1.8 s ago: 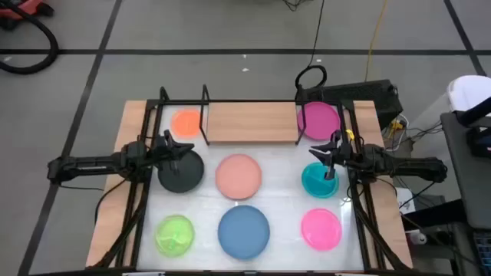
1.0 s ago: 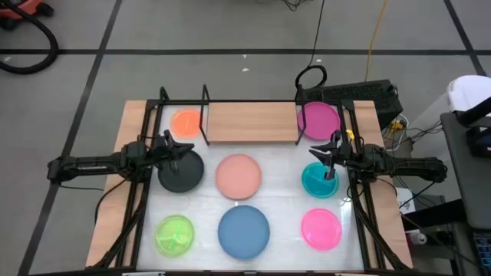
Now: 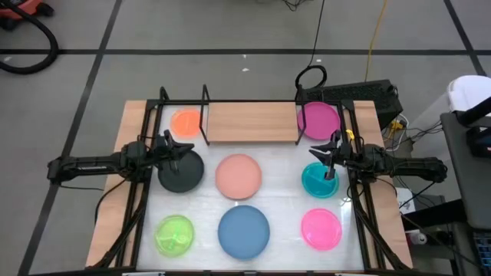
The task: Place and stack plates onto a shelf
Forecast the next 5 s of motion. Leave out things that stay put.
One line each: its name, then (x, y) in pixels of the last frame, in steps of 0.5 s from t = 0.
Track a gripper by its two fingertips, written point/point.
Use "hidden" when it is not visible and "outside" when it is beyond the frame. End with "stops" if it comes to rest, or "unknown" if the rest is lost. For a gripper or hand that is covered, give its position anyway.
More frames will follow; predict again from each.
robot's right gripper: (308, 152)/(309, 149) (308, 152)/(309, 149) (308, 152)/(309, 149) (308, 152)/(309, 149) (308, 152)/(309, 149) (308, 152)/(309, 149) (312, 147)/(313, 144) (305, 151)/(306, 148) (304, 151)/(305, 148) (307, 146)/(308, 143) (306, 143)/(311, 136)

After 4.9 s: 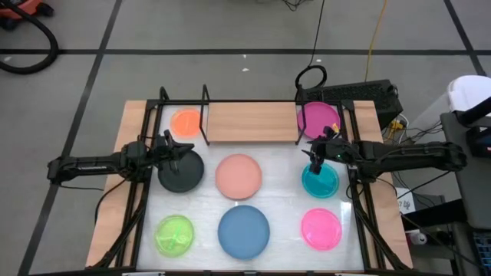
magenta plate: (318, 120) (320, 119) (322, 117) (324, 116) (327, 118) (331, 96) (294, 100) (277, 116) (275, 119) stops
robot's right gripper: (303, 148)/(306, 141) (313, 139)/(318, 132) (314, 136)/(319, 130) (313, 135)/(315, 133) (309, 133)/(309, 133) (312, 109)/(313, 109) (276, 129)/(276, 129) (271, 137)/(271, 137) (267, 137)/(267, 137) (267, 137)/(267, 135) (261, 146)/(263, 140)

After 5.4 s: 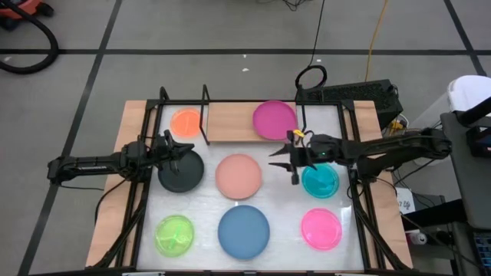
black plate: (181, 170) (181, 170) (181, 170) (181, 170) (181, 170) (181, 170) (181, 170) (181, 170) (180, 171) (181, 168) (214, 138)
robot's left gripper: (194, 146)/(194, 146) (194, 146)/(194, 146) (194, 145)/(194, 145) (192, 142)/(192, 142) (186, 138)/(186, 138) (205, 147)/(205, 147) (199, 178)/(203, 184) (197, 184)/(202, 190) (193, 185)/(198, 191) (193, 187)/(194, 187) (229, 152)/(229, 152)
robot's right gripper: (269, 163)/(269, 156) (274, 172)/(274, 166) (274, 167)/(274, 160) (269, 169)/(268, 163) (273, 177)/(272, 171) (288, 182)/(286, 176) (291, 180)/(290, 174) stops

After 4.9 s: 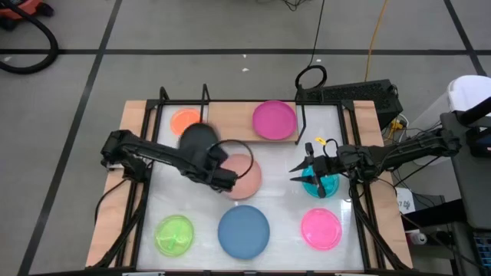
black plate: (199, 146) (263, 113) (269, 111) (269, 116) (273, 118) stops
salmon pink plate: (239, 176) (239, 176) (239, 176) (239, 176) (239, 176) (239, 176) (239, 176) (239, 176) (239, 176) (239, 176) (244, 163)
robot's left gripper: (214, 161)/(214, 162) (267, 131)/(267, 132) (266, 130)/(266, 131) (270, 128)/(270, 133) (277, 127)/(279, 137) (275, 138)/(279, 149) (247, 148)/(253, 157) (241, 157)/(247, 166) (225, 157)/(230, 167) (217, 157)/(221, 165) (219, 159)/(223, 167)
robot's right gripper: (291, 178)/(289, 172) (310, 175)/(308, 168) (315, 174)/(313, 167) (318, 172)/(316, 165) (318, 170)/(316, 163) (308, 176)/(306, 170) (299, 182)/(297, 176) (282, 184)/(281, 178) (266, 186)/(264, 181) (259, 188)/(257, 183) (255, 181)/(254, 181)

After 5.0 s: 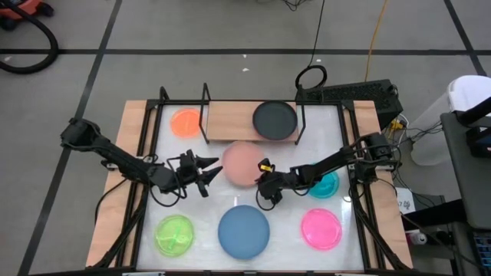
salmon pink plate: (244, 163) (249, 147) (272, 108) (272, 119) stops
blue plate: (244, 232) (244, 232) (244, 232) (244, 232) (244, 232) (244, 232) (244, 232) (245, 230) (249, 227) (252, 223) (259, 194)
robot's left gripper: (219, 159)/(223, 167) (219, 157)/(223, 165) (219, 158)/(223, 165) (219, 157)/(223, 165) (223, 165)/(225, 173) (236, 187)/(239, 196) (246, 193)/(249, 202) (236, 199)/(239, 206) (236, 201)/(239, 208) (237, 208)/(237, 210) (256, 168)/(257, 168)
robot's right gripper: (255, 181)/(254, 181) (255, 167)/(255, 167) (270, 131)/(270, 131) (272, 135)/(272, 133) (270, 143)/(270, 137) (278, 164)/(278, 158) (295, 183)/(294, 176) (296, 180)/(295, 172) (296, 179)/(295, 172) (296, 179)/(295, 172) (295, 174)/(295, 167)

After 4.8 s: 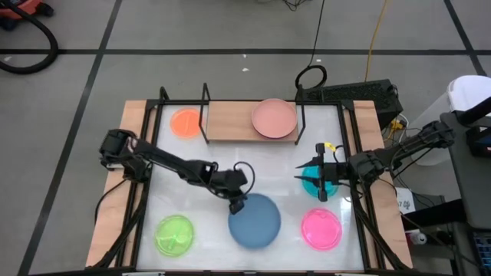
blue plate: (255, 221) (265, 154) (274, 114) stops
robot's left gripper: (247, 196)/(247, 197) (261, 122)/(261, 122) (255, 100)/(256, 100) (256, 101)/(261, 103) (248, 84)/(254, 89) (243, 138)/(247, 145) (243, 135)/(247, 142) (242, 124)/(246, 130) (246, 124)/(250, 131) stops
robot's right gripper: (295, 175)/(295, 168) (295, 174)/(295, 166) (294, 176)/(294, 169) (294, 177)/(294, 170) (294, 179)/(294, 172) (295, 184)/(294, 178) (294, 186)/(293, 179) (298, 184)/(298, 178) (304, 189)/(304, 183) (307, 191)/(307, 185) (307, 192)/(308, 186)

